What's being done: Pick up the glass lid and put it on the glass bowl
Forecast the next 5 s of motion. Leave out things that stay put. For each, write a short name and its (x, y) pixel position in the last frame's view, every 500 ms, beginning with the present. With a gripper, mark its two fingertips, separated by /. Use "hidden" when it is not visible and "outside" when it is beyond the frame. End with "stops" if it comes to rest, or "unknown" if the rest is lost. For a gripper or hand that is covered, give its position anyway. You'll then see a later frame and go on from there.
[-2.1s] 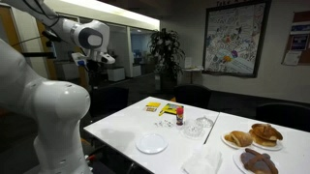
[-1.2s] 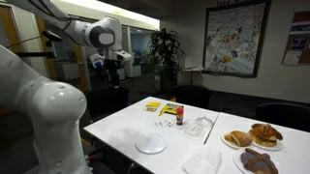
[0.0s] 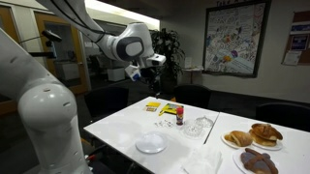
gripper: (159, 97)/(153, 91) (171, 97)/(164, 90) (188, 102)/(180, 95) (196, 102)/(187, 95) (207, 104)/(195, 98) (209, 105)/(197, 99) (212, 111)/(202, 104) (210, 112)/(200, 106) (212, 116)/(202, 110) (216, 117)/(206, 110) (215, 116)/(206, 110)

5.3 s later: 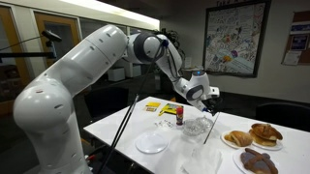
gripper: (214, 115)/(204, 109) (207, 113)/(198, 107) (209, 118)/(200, 112) (210, 120)/(202, 115) (208, 118)/(204, 116) (205, 115)/(205, 115) (205, 116)/(201, 114) (208, 116)/(199, 111) (206, 116)/(198, 111) (205, 116)/(196, 111) (203, 116)/(197, 112)

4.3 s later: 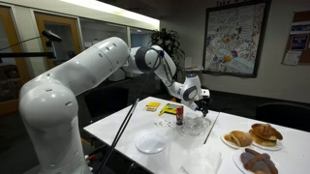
glass lid: (202, 122) (200, 121) (198, 120) (196, 120) (195, 119) (194, 118) (194, 117) (195, 114) (196, 107) (191, 108) (191, 110)
gripper: (205, 116)/(196, 111) (204, 116)/(196, 111) (201, 115)/(197, 113) (200, 115)/(192, 110) (197, 114)/(192, 110) (196, 113)/(194, 112) (196, 112)/(195, 112) (197, 110)/(195, 109) (199, 103)/(197, 102) (192, 103)/(190, 102) (192, 105)/(191, 105)

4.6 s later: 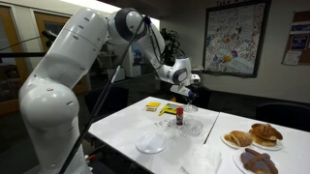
glass lid: (190, 108) (191, 110) (193, 113) (194, 115) (194, 117) (194, 118) (192, 119) (191, 122) (192, 124) stops
gripper: (191, 103)/(189, 103) (192, 106)/(191, 105) (192, 109)/(190, 108) (194, 110)/(192, 109) (193, 111)/(192, 110) (195, 113)/(193, 112) (193, 113)/(191, 112) (191, 116)/(190, 115) (193, 119)/(192, 117) (196, 120)/(195, 118) (196, 120)/(194, 118)

